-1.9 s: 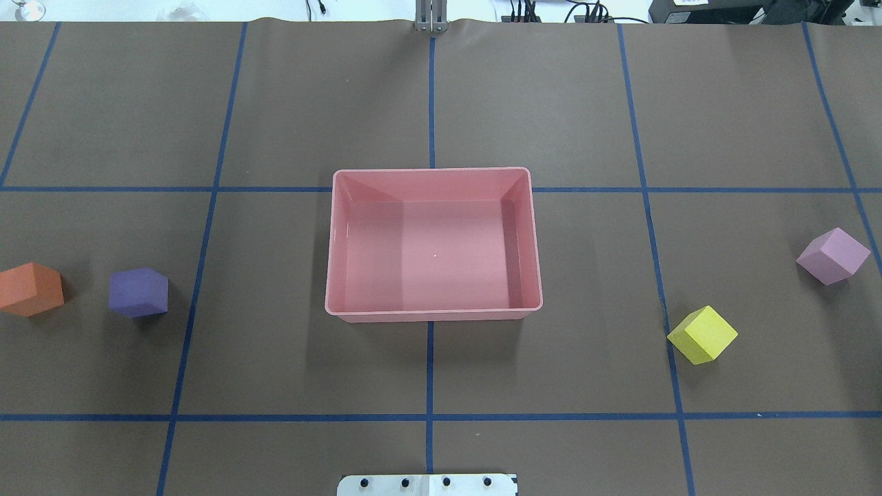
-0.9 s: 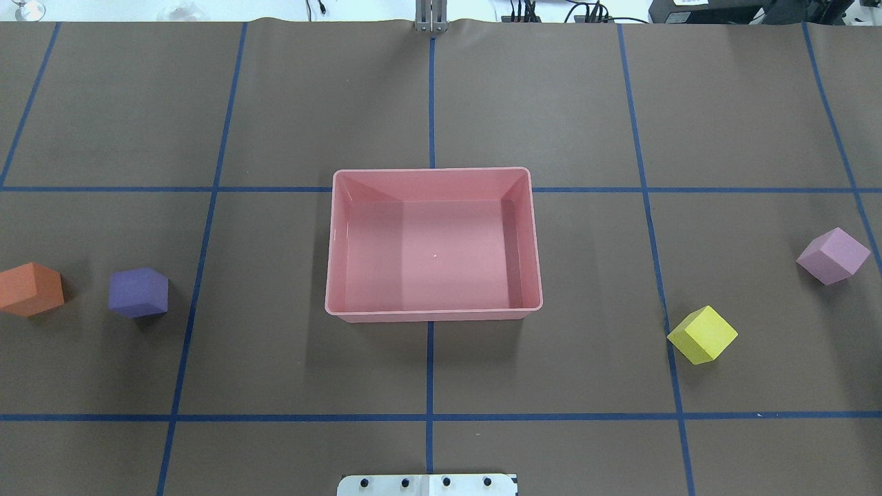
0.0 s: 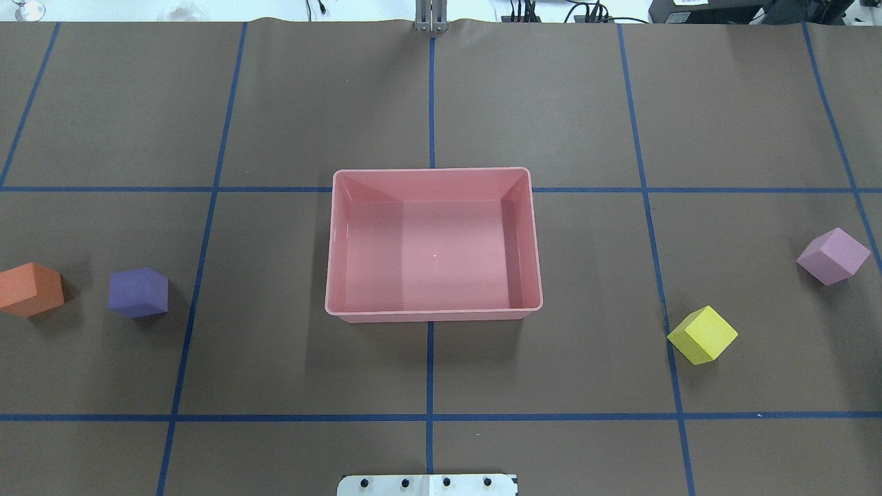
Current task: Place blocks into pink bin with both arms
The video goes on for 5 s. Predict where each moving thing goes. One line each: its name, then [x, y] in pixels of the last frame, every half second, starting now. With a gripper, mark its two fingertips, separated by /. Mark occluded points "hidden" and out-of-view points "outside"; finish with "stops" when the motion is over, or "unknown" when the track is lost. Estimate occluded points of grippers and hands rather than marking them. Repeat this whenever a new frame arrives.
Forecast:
purple block: [139, 292] [139, 292] [139, 292] [139, 292] [139, 292] [139, 285] [139, 275] [140, 263] [183, 229] [287, 211] [343, 230]
robot's left gripper: outside [30, 219]/[87, 207] [93, 280]/[150, 266] [99, 294]/[155, 282] [102, 297]/[158, 286] [117, 293]/[158, 284] [117, 279]/[148, 270] [119, 264]/[150, 254] [163, 227]/[196, 214] [260, 203]/[295, 183] [363, 244]/[397, 223]
robot's right gripper: outside outside outside outside outside outside outside outside [817, 179]/[859, 183] [727, 221]/[771, 209] [672, 272]/[713, 252]

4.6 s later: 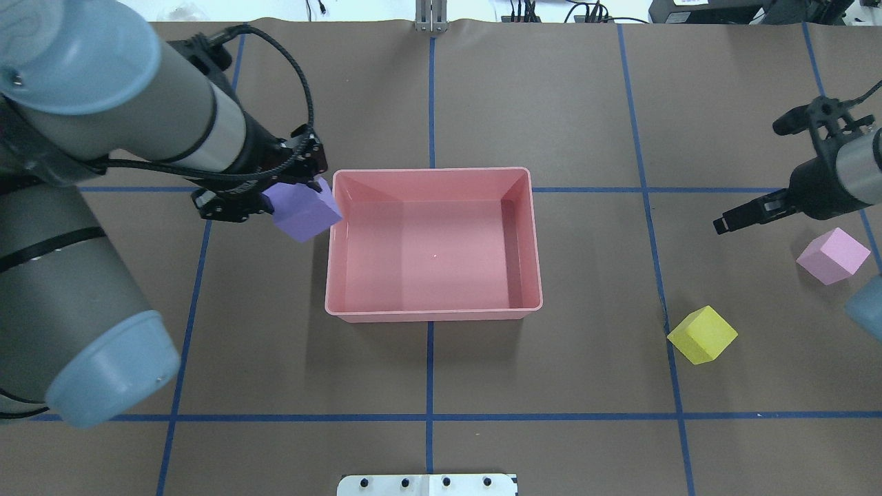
purple block: [302, 208] [350, 233] [397, 258] [425, 273] [426, 274] [430, 280] [448, 263] [470, 232] stops
yellow block: [703, 335] [703, 335] [703, 335] [703, 335] [703, 335] [703, 335] [704, 331] [704, 318] [689, 267] [598, 200] [492, 200]
robot's left gripper: [278, 207]/[314, 187] [371, 251]/[405, 230] [393, 267]/[427, 249] [402, 270]/[435, 252] [402, 272]/[435, 253] [406, 280]/[438, 262] [415, 281]/[448, 263] [404, 277]/[462, 246] [364, 233]/[424, 208] [222, 199]/[286, 196] [87, 181]/[151, 188]
robot's right gripper: [718, 228]/[761, 214] [667, 278]/[708, 257] [663, 300]/[703, 277] [678, 313]/[717, 290] [677, 330]/[716, 307] [684, 342]/[724, 318] [687, 341]/[720, 321] [692, 329]/[717, 315] [691, 278]/[715, 271] [587, 191]/[618, 197] [471, 192]/[507, 199]

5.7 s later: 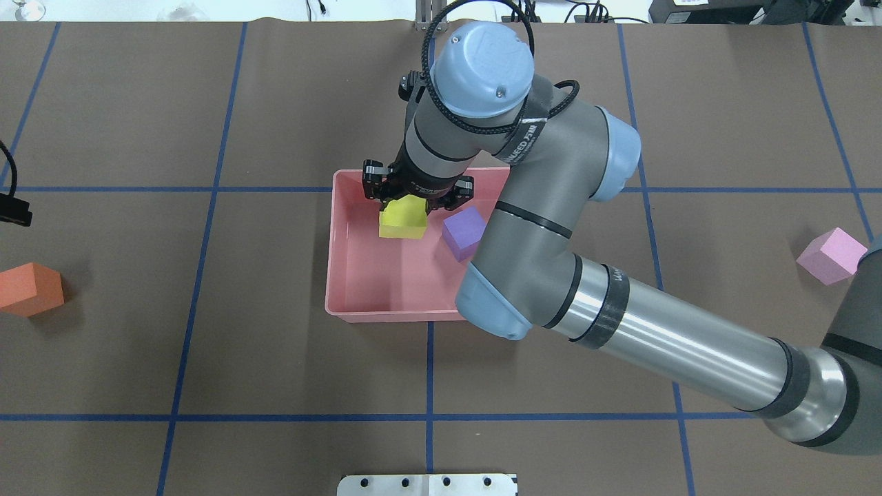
yellow block: [402, 215] [393, 225] [393, 229] [391, 234] stops
orange block: [29, 289] [29, 289] [29, 289] [29, 289] [29, 289] [29, 289] [41, 275] [85, 223] [128, 172] [245, 154] [348, 185]
robot's left gripper: outside/[26, 219] outside/[4, 228] outside/[22, 235] outside/[43, 251] outside/[45, 265] outside/[47, 275] [2, 289]/[39, 280] [2, 266]/[40, 255] [83, 177]/[123, 161] [222, 152]/[259, 128] [335, 188]/[369, 164]
robot's right gripper: [384, 208]/[420, 213] [372, 218]/[408, 223] [373, 224]/[409, 228] [373, 224]/[415, 229] [368, 223]/[425, 229] [371, 223]/[428, 230] [375, 215]/[432, 223] [458, 179]/[515, 190] [588, 175]/[642, 172] [715, 193]/[764, 173] [801, 220]/[841, 193]

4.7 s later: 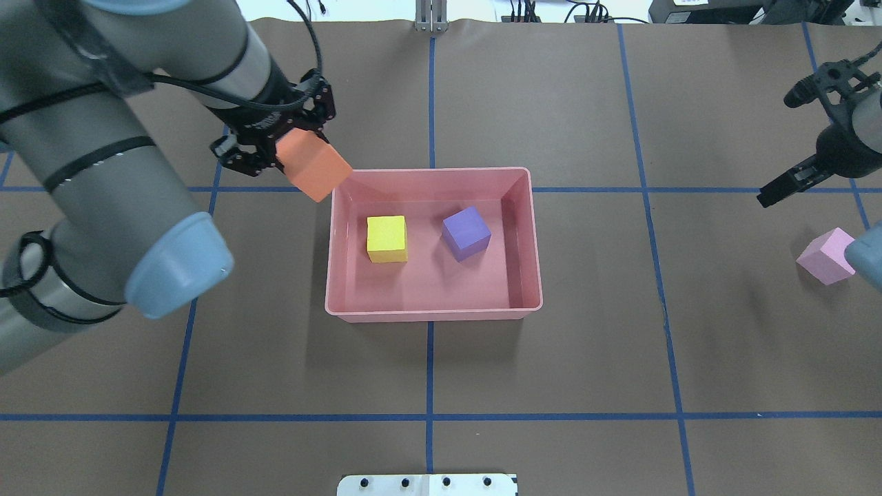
orange block: [313, 164] [374, 200] [397, 223] [401, 236] [400, 238] [400, 238] [401, 238] [410, 261] [427, 278] stops
light pink block: [832, 256] [832, 256] [832, 256] [832, 256] [832, 256] [832, 256] [830, 256] [824, 247] [818, 210] [714, 189] [571, 175]
robot's left gripper: [287, 168]/[321, 143] [351, 201]/[384, 177] [369, 223]/[401, 200] [373, 234]/[405, 212] [372, 235]/[404, 214] [372, 236]/[404, 214] [374, 235]/[405, 214] [374, 236]/[415, 212] [356, 233]/[415, 204] [256, 188]/[323, 177] [69, 124]/[138, 139]
robot's right gripper: [760, 203]/[806, 179] [819, 234]/[853, 204] [831, 251]/[859, 221] [833, 255]/[861, 225] [832, 257]/[859, 228] [827, 264]/[853, 236] [817, 272]/[841, 245] [807, 260]/[823, 243] [807, 226]/[825, 211] [732, 162]/[757, 159] [550, 171]/[584, 176]

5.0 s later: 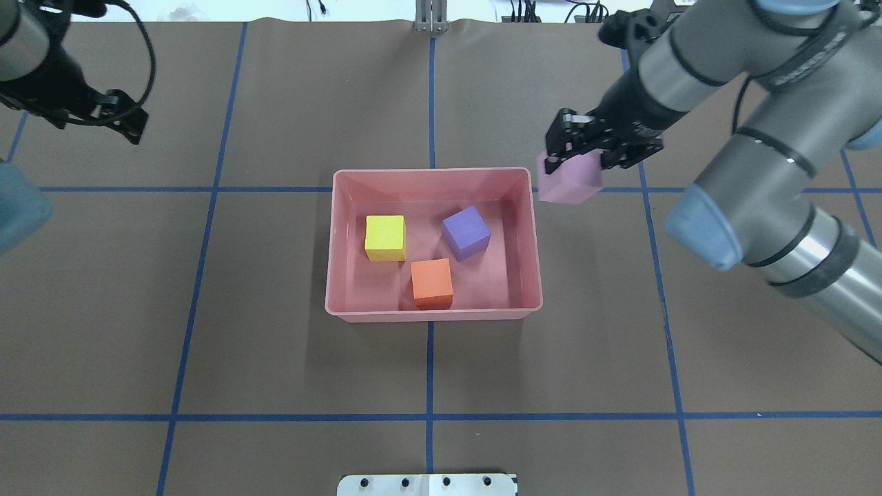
light pink block: [571, 175] [491, 227] [484, 265] [492, 283] [496, 291] stops
robot's left gripper: [69, 124]/[138, 139] outside/[51, 140] outside/[35, 144] outside/[21, 143] outside outside outside outside outside stops
robot's right gripper: [550, 171]/[584, 176] [468, 221]/[504, 225] [467, 235]/[514, 239] [494, 206]/[553, 214] [650, 162]/[712, 151] [855, 154]/outside outside outside outside outside outside

